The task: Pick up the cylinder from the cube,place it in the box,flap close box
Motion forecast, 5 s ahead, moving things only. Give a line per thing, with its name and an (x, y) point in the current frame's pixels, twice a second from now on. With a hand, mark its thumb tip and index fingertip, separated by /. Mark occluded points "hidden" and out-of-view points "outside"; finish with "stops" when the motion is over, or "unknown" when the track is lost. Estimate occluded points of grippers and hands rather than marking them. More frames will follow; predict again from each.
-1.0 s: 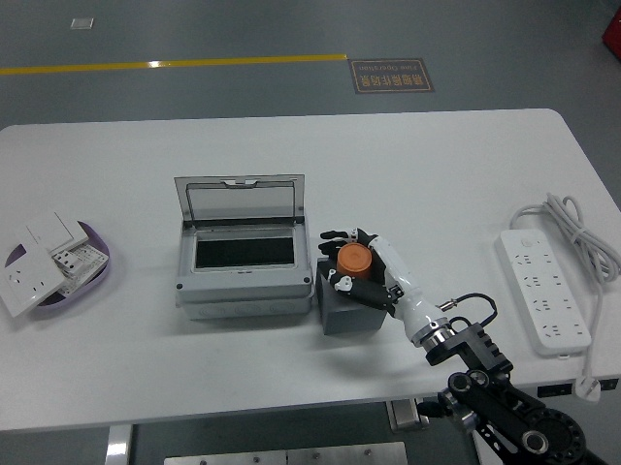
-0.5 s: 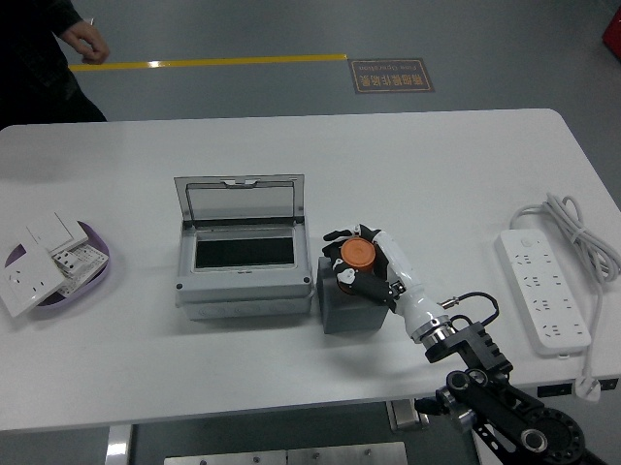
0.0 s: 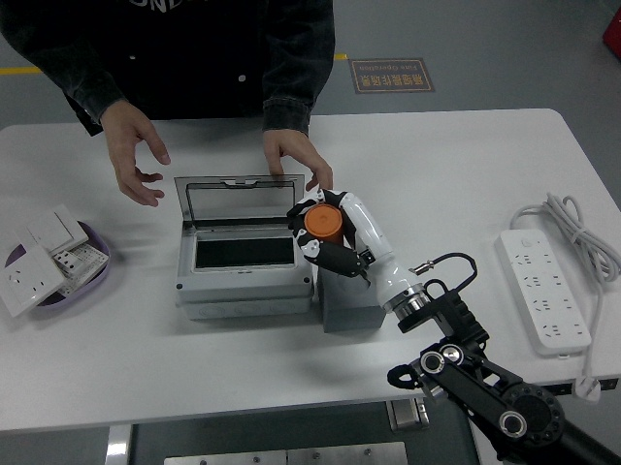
orange cylinder: (325, 231) (242, 238) (254, 245) (259, 248) (254, 254) (252, 258) (254, 253) (266, 256) stops
transparent box flap: (242, 201) (242, 201) (241, 200) (241, 200) (241, 200) (242, 201) (242, 201) (242, 201) (240, 201) (240, 211) (243, 240)
black and white robot hand: (300, 235)/(288, 214) (214, 255)/(205, 221) (233, 258)/(221, 226) (240, 262)/(217, 228) (228, 264)/(217, 229) (179, 286)/(176, 228) (179, 198)/(180, 144) (201, 169)/(212, 117) (230, 187)/(235, 151) (236, 220)/(236, 184) (232, 264)/(234, 222)
human hand on the left: (167, 162)/(156, 204) (206, 178)/(180, 228) (212, 178)/(180, 227) (214, 177)/(180, 227) (215, 177)/(180, 227) (215, 178)/(180, 227) (213, 171)/(180, 223) (211, 176)/(181, 226) (212, 178)/(181, 227) (212, 179)/(179, 227) (175, 176)/(135, 220)
human hand on the right: (278, 176)/(326, 195) (278, 177)/(310, 224) (274, 175)/(309, 220) (275, 174)/(309, 219) (275, 174)/(309, 219) (278, 175)/(309, 221) (262, 250)/(282, 271) (286, 193)/(305, 231) (285, 174)/(309, 220) (283, 174)/(311, 209) (285, 178)/(325, 201)

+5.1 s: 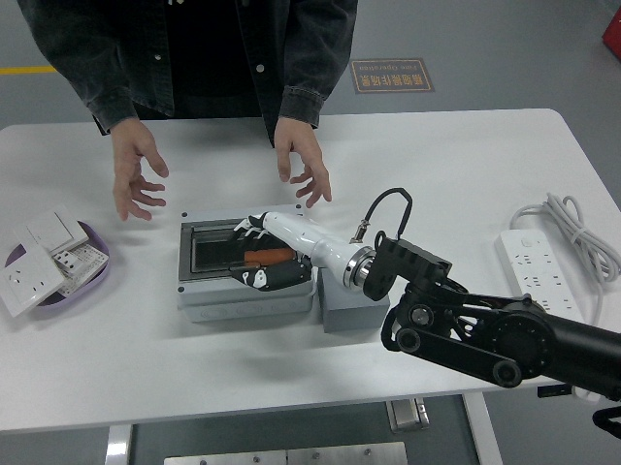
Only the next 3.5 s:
black and white robot hand: (231, 273)/(234, 230) (275, 212)/(273, 178) (387, 163)/(389, 139) (429, 158)/(433, 137) (434, 154)/(439, 134) (442, 151)/(447, 132) (449, 150)/(455, 131) (457, 148)/(464, 128)

